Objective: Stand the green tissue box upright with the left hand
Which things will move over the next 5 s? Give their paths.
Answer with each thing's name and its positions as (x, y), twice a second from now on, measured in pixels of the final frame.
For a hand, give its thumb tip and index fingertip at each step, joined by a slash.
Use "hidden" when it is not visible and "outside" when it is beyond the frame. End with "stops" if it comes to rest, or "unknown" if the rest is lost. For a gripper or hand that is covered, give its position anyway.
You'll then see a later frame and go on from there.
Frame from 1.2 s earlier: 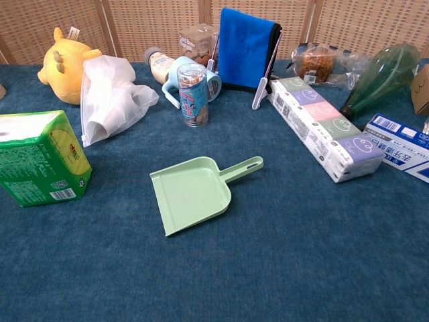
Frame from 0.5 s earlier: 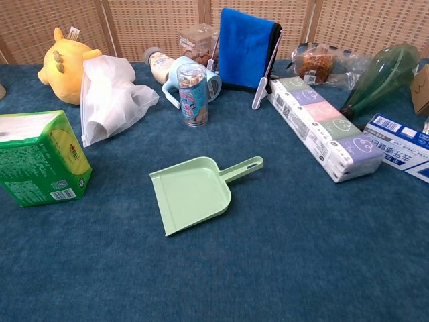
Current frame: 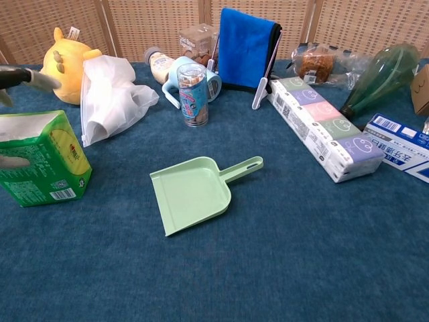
green tissue pack: (39, 158) (40, 161) (63, 130) (82, 151) (48, 164) (44, 165) (42, 167) (40, 162) (54, 146) (70, 153) (52, 166)
left robot hand: (30, 162)/(60, 85) (46, 162)/(71, 114) (53, 128)/(68, 70) (69, 155)/(82, 99) (21, 172)/(38, 91) (24, 175)/(46, 95) (65, 176)/(90, 118) (64, 160)/(75, 127) (67, 134)/(72, 99) (68, 134)/(70, 98) (37, 156)/(34, 81)

